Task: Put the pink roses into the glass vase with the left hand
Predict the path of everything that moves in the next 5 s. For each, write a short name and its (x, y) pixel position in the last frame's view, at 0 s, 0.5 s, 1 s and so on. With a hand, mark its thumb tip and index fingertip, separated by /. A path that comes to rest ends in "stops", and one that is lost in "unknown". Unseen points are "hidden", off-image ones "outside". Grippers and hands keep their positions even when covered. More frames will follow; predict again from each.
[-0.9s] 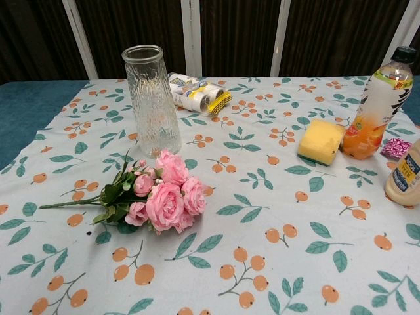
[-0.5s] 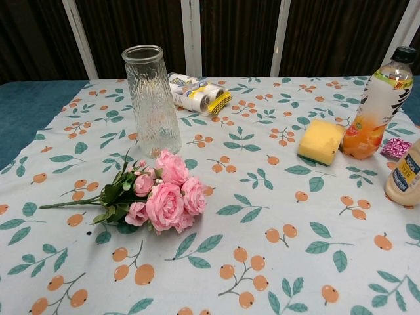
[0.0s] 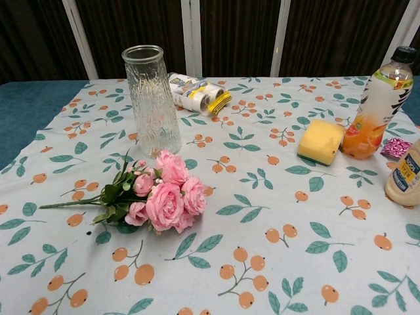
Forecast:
pink rose bouquet: (147, 196) (147, 196) (147, 196) (147, 196) (147, 196) (147, 195) (145, 195) (145, 192) (152, 178) (143, 62) (112, 9)
left robot hand: outside outside (27, 177)/(60, 108) (87, 204)/(114, 136) (130, 217)/(151, 149) (144, 223)/(160, 156) (140, 210)/(153, 162) (139, 200)/(152, 159) (148, 186)/(158, 144) (143, 62)/(147, 29) outside

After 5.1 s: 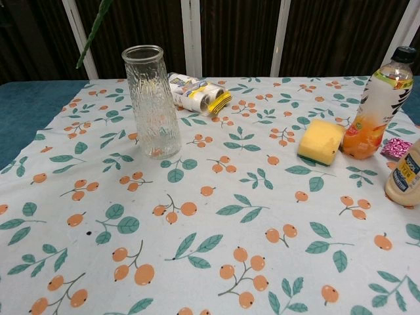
pink rose bouquet: (105, 3) (127, 2) (140, 2) (152, 2) (162, 2) (170, 1) (163, 4) (152, 14) (117, 25) (110, 27) (110, 27)

